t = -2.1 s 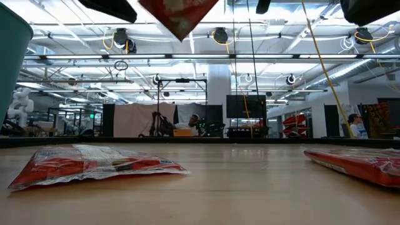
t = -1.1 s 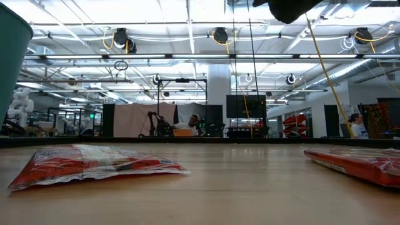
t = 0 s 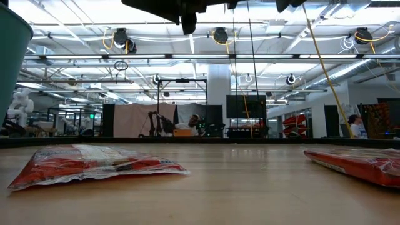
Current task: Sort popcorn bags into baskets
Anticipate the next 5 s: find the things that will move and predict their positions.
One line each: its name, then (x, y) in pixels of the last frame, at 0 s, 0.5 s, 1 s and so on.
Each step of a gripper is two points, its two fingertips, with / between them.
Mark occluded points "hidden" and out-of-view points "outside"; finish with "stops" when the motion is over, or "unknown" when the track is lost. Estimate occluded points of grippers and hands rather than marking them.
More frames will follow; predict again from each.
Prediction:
robot's right gripper: outside/(123, 1) outside outside outside outside/(127, 5) outside outside outside outside outside outside

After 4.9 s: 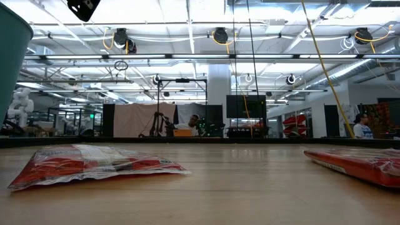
red popcorn bag: (95, 165) (95, 165) (95, 165) (95, 165) (95, 157) (94, 144) (93, 131) (95, 152) (96, 160) (98, 142) (117, 107)
robot's left gripper: outside (119, 5)/outside (121, 23)/(119, 18) (121, 23)/(119, 18) (121, 23)/(119, 17) (121, 23)/(119, 18) (121, 23)/(119, 17) (121, 23)/(119, 18) (123, 23)/(122, 18) (124, 23)/(122, 18) (139, 17)/(136, 12)
robot's right gripper: outside outside (141, 73)/(150, 87) (156, 126)/(163, 134) (142, 177)/(159, 166) (150, 164)/(152, 163) (146, 118)/(146, 118) (152, 119)/(154, 119) (140, 163)/(144, 147) (136, 157)/(137, 155) (138, 65)/(138, 65)

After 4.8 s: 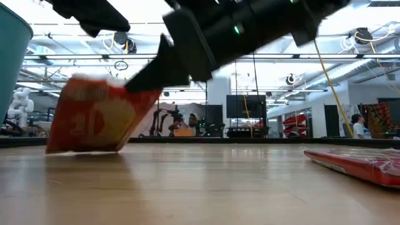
red popcorn bag: (100, 115) (143, 94) (144, 106) (142, 94) (146, 46) (151, 5) (155, 2) (136, 5) (102, 9) (82, 8) (63, 7)
robot's left gripper: (129, 27)/(127, 22) (147, 32)/(140, 24) (149, 72)/(145, 68) (144, 66)/(144, 66) (137, 19)/(137, 19) outside outside outside outside outside outside
robot's right gripper: (131, 95)/(131, 95) (154, 43)/(154, 43) (159, 43)/(159, 43) (167, 46)/(167, 46) (185, 53)/(193, 57) (176, 5)/(184, 28) outside outside outside outside outside

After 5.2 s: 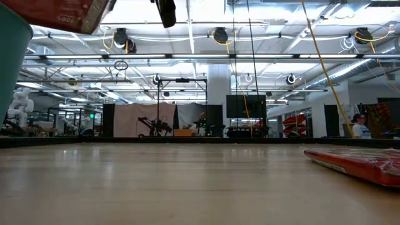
red popcorn bag: (366, 165) (366, 165) (366, 165) (366, 165) (366, 165) (366, 165) (366, 165) (366, 165) (362, 166) (354, 167) (347, 167)
robot's left gripper: outside outside outside outside outside outside outside outside outside (120, 9)/outside (127, 11)/(124, 3)
robot's right gripper: outside outside outside outside outside outside outside outside outside/(226, 18) outside outside

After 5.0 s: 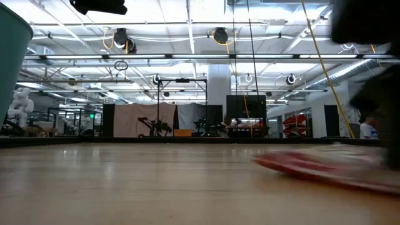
red popcorn bag: (347, 167) (333, 162) (325, 159) (313, 157) (298, 157) (294, 157) (294, 157) (248, 154) (234, 127) (220, 100) (204, 87)
robot's left gripper: (127, 11)/(124, 3) (129, 9)/outside (129, 9)/outside (129, 8)/outside (129, 8)/outside (161, 16)/(161, 7) (193, 97)/(194, 96) (197, 104)/(197, 102) (201, 41)/(193, 34) (205, 87)/(202, 89) (198, 91)/(198, 91)
robot's right gripper: outside (280, 105)/(275, 115) outside outside/(388, 153) (359, 123)/(359, 123) outside/(382, 129) (398, 173)/(352, 147) (311, 157)/(307, 154) (265, 65)/(265, 65) (236, 47)/(236, 47) (225, 43)/(225, 43)

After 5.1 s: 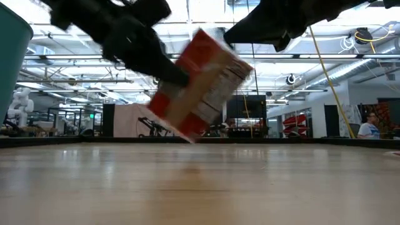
red popcorn bag: (201, 85) (115, 43) (22, 2) hidden hidden hidden hidden (16, 142) (29, 148) (35, 146) (41, 145)
robot's left gripper: (190, 81)/(190, 81) (111, 34)/(111, 33) outside outside outside outside outside outside (57, 44)/(52, 44) (36, 119)/(38, 120) (84, 147)/(87, 148)
robot's right gripper: (224, 40)/(225, 40) (227, 44)/(229, 47) (239, 54)/(240, 59) (238, 40)/(238, 47) (237, 39)/(238, 46) (237, 37)/(238, 44) (237, 37)/(238, 44) (237, 36)/(237, 44) (186, 52)/(189, 57) (162, 99)/(164, 101) (164, 99)/(166, 101)

